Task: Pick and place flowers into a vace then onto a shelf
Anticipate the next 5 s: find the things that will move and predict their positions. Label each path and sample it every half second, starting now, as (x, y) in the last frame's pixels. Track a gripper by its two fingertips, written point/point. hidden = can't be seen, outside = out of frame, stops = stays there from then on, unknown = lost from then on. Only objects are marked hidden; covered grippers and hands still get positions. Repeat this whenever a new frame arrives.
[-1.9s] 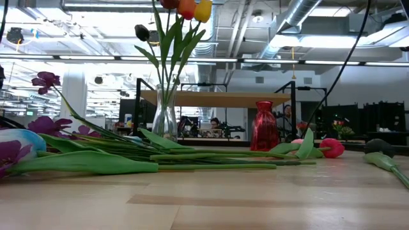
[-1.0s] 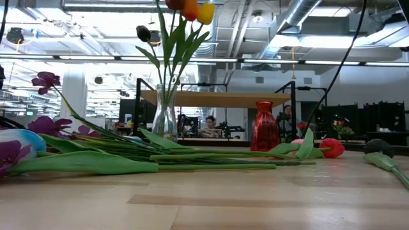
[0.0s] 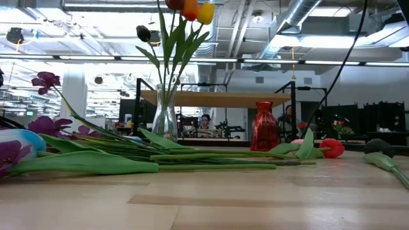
yellow-orange tulip: (162, 29) (163, 29) (165, 29) (167, 29) (168, 29) (169, 29) (171, 28) (173, 26) (178, 23) (171, 64) (167, 80)
robot's right gripper: outside outside outside outside outside outside (170, 2)/(170, 3) (171, 2)/(170, 4) (172, 1)/(170, 7) (171, 1)/(168, 10) outside/(169, 6)

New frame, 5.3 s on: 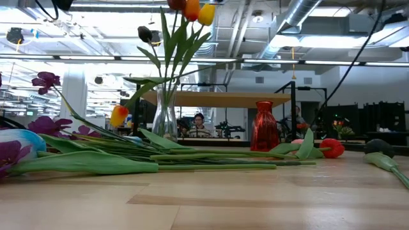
yellow-orange tulip: (166, 81) (166, 81) (166, 81) (166, 81) (165, 66) (164, 50) (163, 34) (133, 14) (115, 1) hidden hidden
yellow tulip: (183, 65) (183, 65) (183, 65) (183, 65) (180, 67) (176, 69) (172, 71) (166, 75) (163, 78) stops
robot's left gripper: outside (105, 4)/outside (105, 1)/outside (105, 1)/outside (105, 1)/outside (105, 2)/outside (105, 2)/outside (105, 2)/outside outside outside outside
robot's right gripper: outside (237, 4)/(235, 12) (237, 54)/(235, 60) (236, 69)/(233, 74) (232, 71)/(232, 71) (230, 53)/(230, 53) (228, 26)/(228, 26) (221, 12)/(221, 12) outside outside outside

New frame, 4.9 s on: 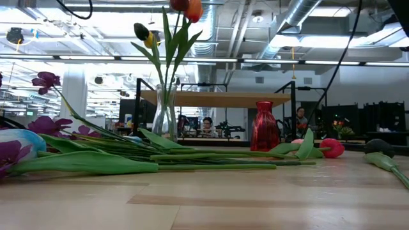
yellow-orange tulip: hidden hidden hidden hidden (139, 4) (147, 9) (157, 15) (161, 22) (164, 31) (165, 44) (166, 46)
robot's left gripper: outside outside outside outside outside outside outside (167, 9)/(167, 9) (166, 31)/(166, 31) (164, 41)/(165, 41) (167, 39)/(167, 39)

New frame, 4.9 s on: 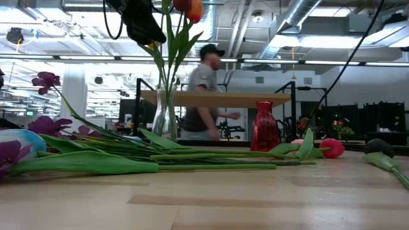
yellow-orange tulip: (165, 47) (166, 46) (172, 55) (180, 64) stops
robot's left gripper: (164, 42)/(164, 41) (167, 39)/(168, 38) (161, 45)/(162, 40) outside outside outside outside outside outside outside outside
robot's right gripper: outside outside outside outside outside outside outside (293, 22)/(297, 32) (294, 80)/(302, 91) (381, 103)/(388, 115) (384, 122)/(398, 130)

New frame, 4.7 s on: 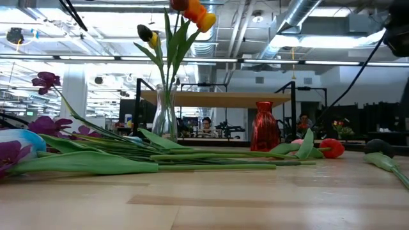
black tulip: (386, 162) (386, 162) (386, 162) (386, 162) (385, 162) (382, 162) (381, 162) (379, 162) (378, 160) (357, 129) (312, 78)
robot's right gripper: (402, 117)/outside (378, 128)/(393, 134) (385, 138)/(405, 143) (384, 156)/(406, 160) (383, 163)/(405, 168) (378, 158)/(398, 163) (374, 157)/(393, 162) (359, 154)/(377, 159) (365, 165)/(381, 169) (360, 160)/(361, 161) (268, 53)/(268, 53)

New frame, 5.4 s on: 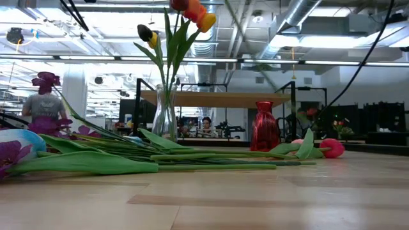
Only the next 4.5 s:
black tulip: (242, 35) (212, 34) (197, 24) (192, 19) (187, 20) (182, 20) (174, 20) (162, 20) (149, 19) (146, 21)

